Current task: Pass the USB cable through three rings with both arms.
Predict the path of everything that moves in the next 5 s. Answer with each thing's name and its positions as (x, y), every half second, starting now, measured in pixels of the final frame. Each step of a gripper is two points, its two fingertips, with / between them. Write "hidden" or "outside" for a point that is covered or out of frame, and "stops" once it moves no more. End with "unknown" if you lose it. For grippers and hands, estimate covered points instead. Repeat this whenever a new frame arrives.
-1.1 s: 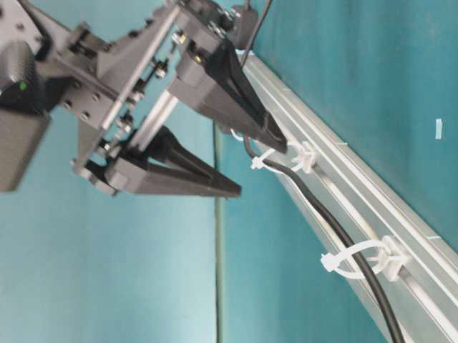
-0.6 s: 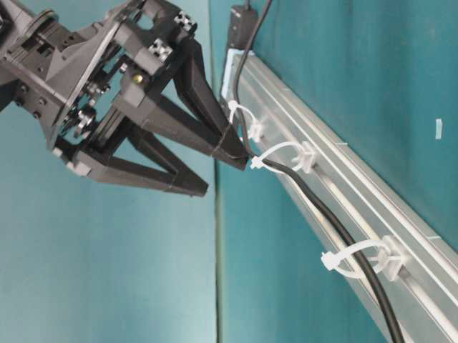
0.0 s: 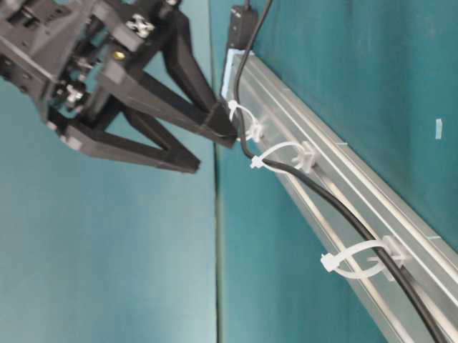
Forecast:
black gripper: (233, 142)/(197, 166) (217, 143)/(186, 162) (149, 116)/(125, 135) (49, 57)/(35, 76) outside outside outside outside outside outside outside

